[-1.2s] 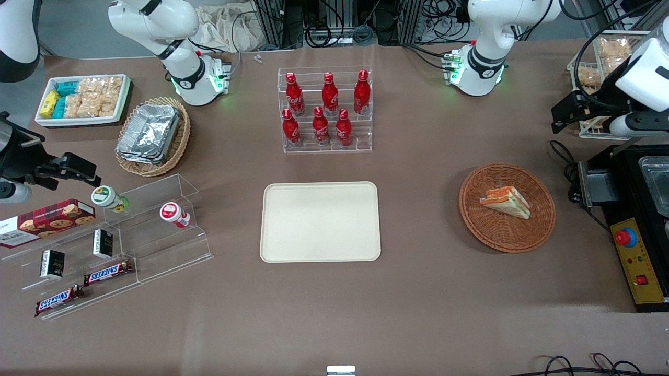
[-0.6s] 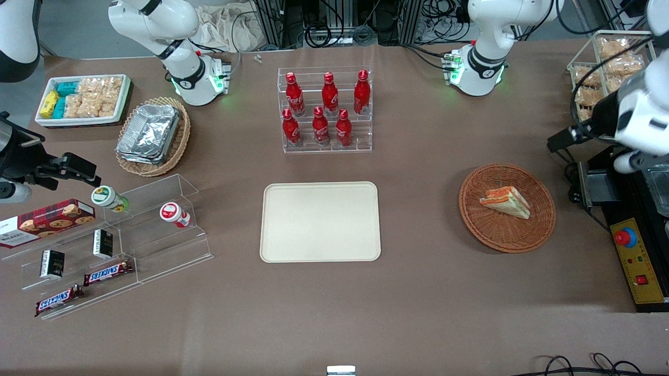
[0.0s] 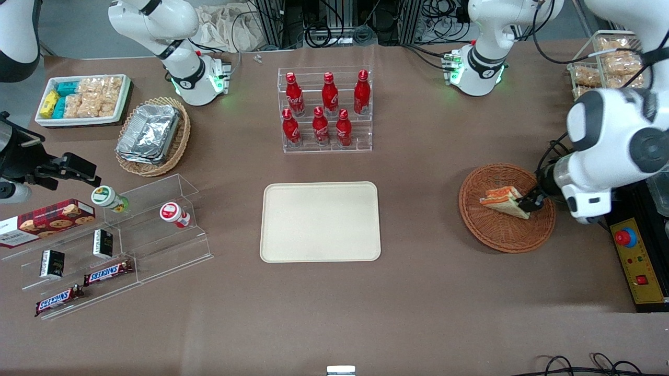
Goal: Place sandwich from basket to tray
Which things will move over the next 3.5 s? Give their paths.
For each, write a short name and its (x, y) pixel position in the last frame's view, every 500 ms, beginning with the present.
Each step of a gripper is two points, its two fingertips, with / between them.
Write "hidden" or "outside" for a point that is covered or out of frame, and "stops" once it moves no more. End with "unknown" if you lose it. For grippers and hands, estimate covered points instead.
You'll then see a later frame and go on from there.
triangular sandwich: (506, 202) (506, 202) (506, 202) (508, 189) (459, 190) (406, 207) (372, 226) (364, 231)
gripper: (521, 203)/(538, 177) (504, 209)/(513, 183) (501, 212)/(508, 191) (512, 193)/(516, 184) (451, 174)/(456, 170) (375, 190)/(382, 189) (360, 210)/(365, 210) (352, 215)/(369, 215)

